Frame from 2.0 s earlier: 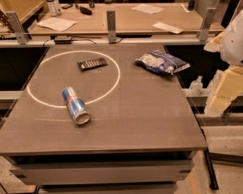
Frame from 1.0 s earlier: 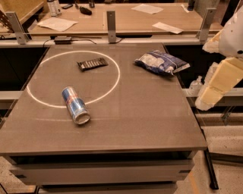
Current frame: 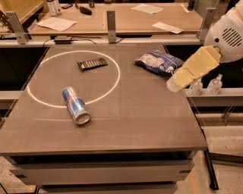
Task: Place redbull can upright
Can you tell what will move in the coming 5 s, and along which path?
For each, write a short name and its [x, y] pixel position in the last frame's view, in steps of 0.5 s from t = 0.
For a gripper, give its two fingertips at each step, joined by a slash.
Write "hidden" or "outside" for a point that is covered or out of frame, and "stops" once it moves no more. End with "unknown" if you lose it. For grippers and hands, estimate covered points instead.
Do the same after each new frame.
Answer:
robot gripper with yellow fingers: [170, 88]/[207, 51] [150, 90]/[192, 63] [129, 93]/[177, 74] [110, 97]/[162, 84] [93, 104]/[147, 90] [82, 100]/[137, 85] [74, 97]/[129, 80] [64, 95]/[122, 79] [51, 96]/[109, 78] [45, 102]/[102, 82] [44, 106]/[101, 86]

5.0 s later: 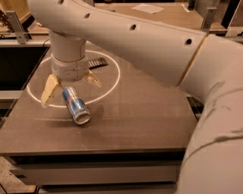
blue and silver Red Bull can: [76, 105] [76, 105] [76, 105] [75, 106] [74, 106] [83, 97] [96, 90] [100, 86] [103, 81] [103, 78] [97, 75]
robot gripper with yellow fingers: [44, 106]/[101, 86] [47, 111]/[101, 91] [54, 113]/[98, 96] [62, 114]/[91, 100] [63, 113]/[82, 102] [73, 101]/[90, 92] [85, 94]/[100, 83] [88, 89]/[101, 79] [91, 84]/[102, 74] [90, 80]/[101, 70] [85, 78]/[93, 69]

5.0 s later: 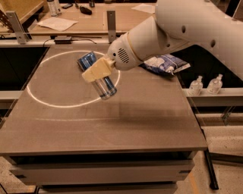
blue and silver Red Bull can: [97, 75] [99, 75] [104, 75] [113, 72] [124, 74] [133, 78] [136, 82] [137, 82] [138, 82] [139, 81] [142, 81]
robot gripper with yellow fingers: [85, 78]/[93, 69] [89, 79]/[95, 68] [95, 80]/[99, 68] [104, 77]/[108, 65] [115, 78]/[118, 67] [123, 81]/[126, 70] [127, 84]/[130, 74] [128, 84]/[132, 74] [129, 84]/[133, 74] [130, 86]/[135, 72] [132, 94]/[140, 67]

